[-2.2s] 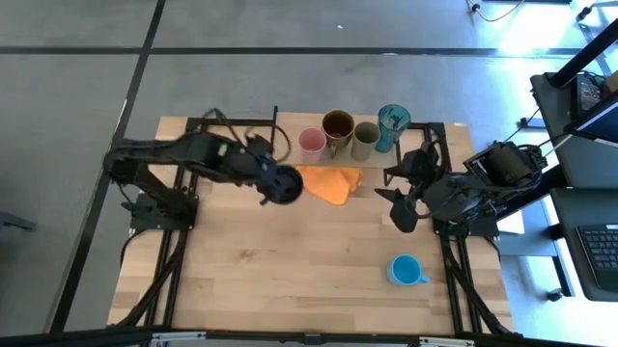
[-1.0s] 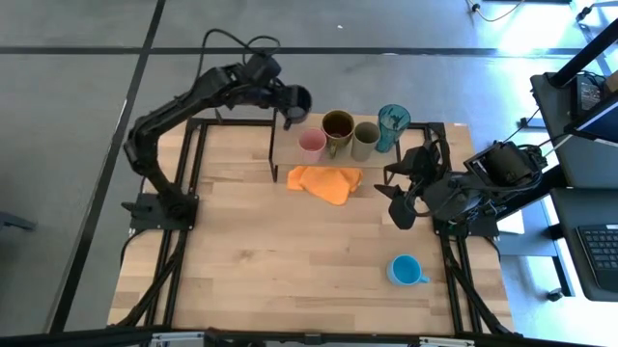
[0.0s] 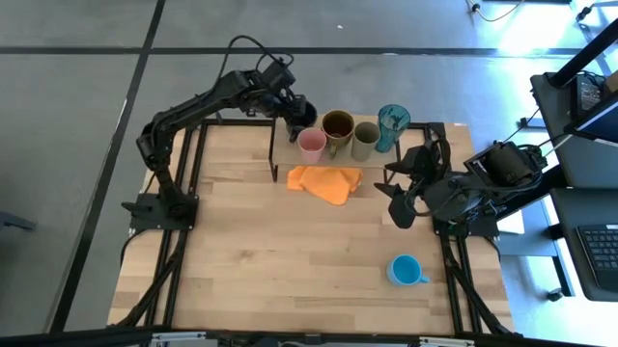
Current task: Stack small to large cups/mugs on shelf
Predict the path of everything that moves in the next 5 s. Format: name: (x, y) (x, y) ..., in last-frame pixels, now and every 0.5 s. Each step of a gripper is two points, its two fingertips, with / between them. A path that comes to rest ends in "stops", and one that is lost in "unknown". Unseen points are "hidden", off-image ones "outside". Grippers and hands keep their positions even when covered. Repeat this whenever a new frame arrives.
robot's left gripper: (287, 112)/(288, 112) (286, 118)/(287, 117) (285, 119)/(286, 119) (286, 121)/(288, 121) (287, 122)/(289, 122) (286, 123)/(289, 122) (285, 122)/(289, 121) (279, 102)/(283, 103) (266, 164)/(269, 168) (273, 223)/(274, 228) (295, 246)/(296, 249)
robot's right gripper: (375, 185)/(385, 168) (375, 185)/(385, 167) (375, 185)/(385, 167) (375, 185)/(385, 167) (375, 185)/(385, 167) (375, 185)/(385, 167) (375, 185)/(385, 167) (375, 186)/(385, 167) (379, 224)/(383, 207) (395, 254)/(400, 240) (414, 254)/(424, 244)

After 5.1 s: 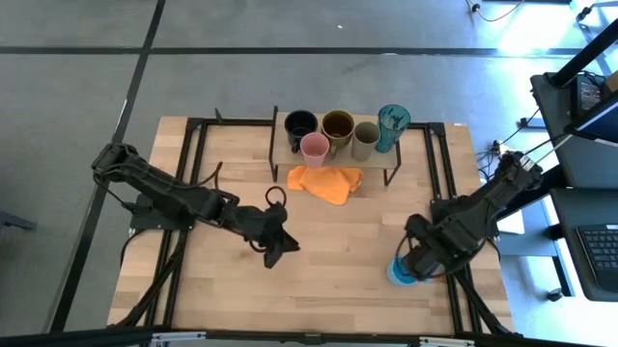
light blue mug: (406, 271) (406, 271) (406, 271) (401, 272) (384, 266) (359, 246) (325, 223) (292, 194) (298, 201) (301, 236) (299, 239)
robot's left gripper: (298, 245)/(299, 248) (302, 240)/(302, 243) (300, 237)/(301, 240) (301, 233)/(302, 236) (295, 234)/(297, 237) (296, 236)/(298, 239) (285, 212)/(289, 214) (259, 196)/(263, 197) (251, 191)/(255, 193) (249, 198)/(253, 199) (248, 207)/(252, 209)
robot's right gripper: (421, 254)/(432, 244) (421, 265)/(431, 258) (414, 270)/(424, 263) (412, 267)/(415, 266) (399, 261)/(399, 261) (374, 241)/(374, 241) (340, 220)/(340, 220) (309, 187)/(309, 187) (305, 189)/(305, 188) (311, 228)/(311, 228) (307, 232)/(307, 232)

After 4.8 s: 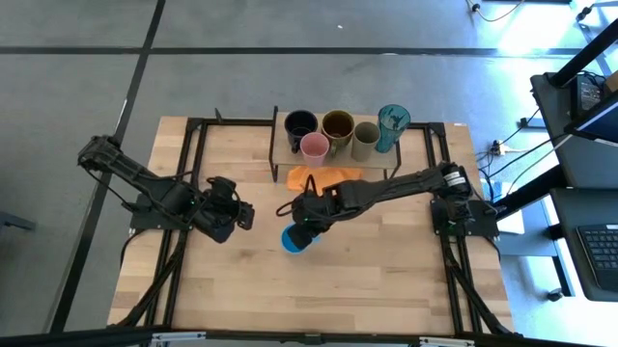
robot's left gripper: (249, 204)/(252, 206) (248, 210)/(251, 211) (250, 224)/(254, 226) (272, 257)/(275, 258) (275, 258)/(278, 259) (279, 247)/(283, 248) (281, 240)/(285, 241) (282, 236)/(285, 237) (278, 228)/(281, 229) (272, 222)/(275, 224) (268, 233)/(271, 234)
robot's right gripper: (306, 231)/(306, 231) (307, 234)/(307, 233) (303, 234)/(308, 230) (321, 239)/(322, 238) (317, 234)/(317, 233) (311, 242)/(312, 242) (309, 253)/(310, 253) (305, 258)/(306, 257) (307, 266)/(308, 265) (307, 239)/(311, 232) (308, 243)/(315, 235)

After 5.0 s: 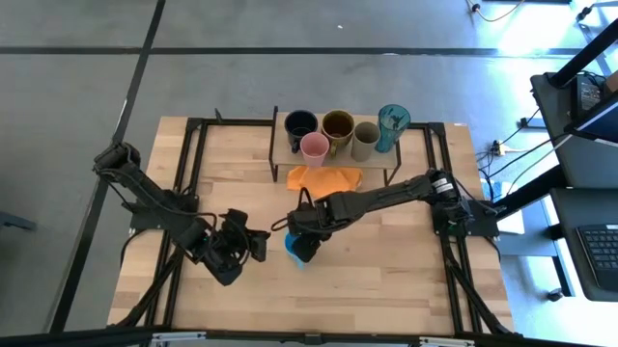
light blue mug: (299, 246) (299, 246) (299, 246) (299, 245) (298, 246) (298, 246) (292, 230) (281, 203) (275, 175) (279, 166) (281, 163)
robot's left gripper: (268, 233)/(271, 234) (275, 251)/(278, 251) (286, 257)/(286, 262) (281, 252)/(278, 256) (288, 246)/(284, 249) (289, 250)/(285, 252) (287, 242)/(287, 243) (270, 209)/(270, 209) (261, 180)/(261, 181) (267, 173)/(267, 173) (270, 168)/(270, 168)
robot's right gripper: (308, 243)/(315, 235) (307, 240)/(314, 232) (313, 244)/(319, 234) (323, 226)/(329, 217) (344, 189)/(353, 182) (351, 185)/(360, 179) (354, 185)/(363, 178) (355, 184)/(364, 177) (355, 184)/(364, 177) (353, 192)/(362, 186) (349, 193)/(359, 187)

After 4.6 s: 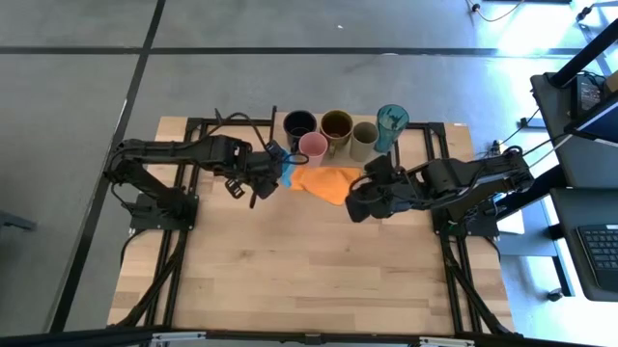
light blue mug: (280, 165) (281, 163) (281, 160) (282, 158) (281, 155) (281, 152) stops
robot's left gripper: (267, 171)/(267, 171) (271, 169)/(271, 169) (269, 168)/(269, 168) (269, 164)/(268, 164) (269, 160)/(269, 160) (269, 158)/(269, 158) (271, 156)/(269, 158) (271, 153)/(268, 156) (271, 149)/(268, 153) (272, 144)/(269, 148) (258, 142)/(257, 147)

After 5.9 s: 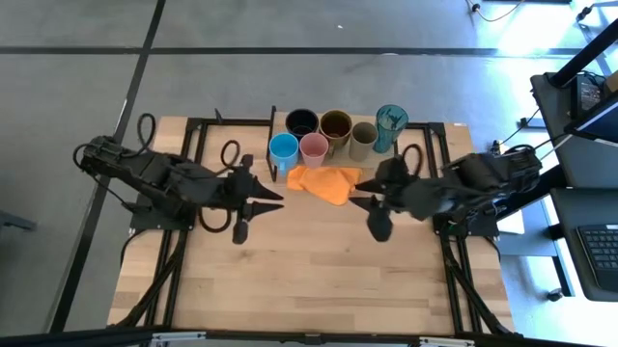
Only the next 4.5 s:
robot's left gripper: (283, 198)/(283, 205) (286, 200)/(286, 207) (286, 201)/(286, 208) (287, 201)/(286, 208) (289, 223)/(287, 229) (274, 222)/(271, 228) (245, 175)/(243, 181) (239, 177)/(238, 182) (236, 180)/(234, 185) (239, 173)/(238, 177)
robot's right gripper: (349, 199)/(355, 187) (360, 208)/(363, 194) (361, 219)/(362, 206) (357, 219)/(356, 205) (357, 258)/(354, 242) (361, 264)/(353, 249) (395, 201)/(390, 188) (398, 198)/(393, 187) (399, 201)/(394, 190) (403, 201)/(399, 192)

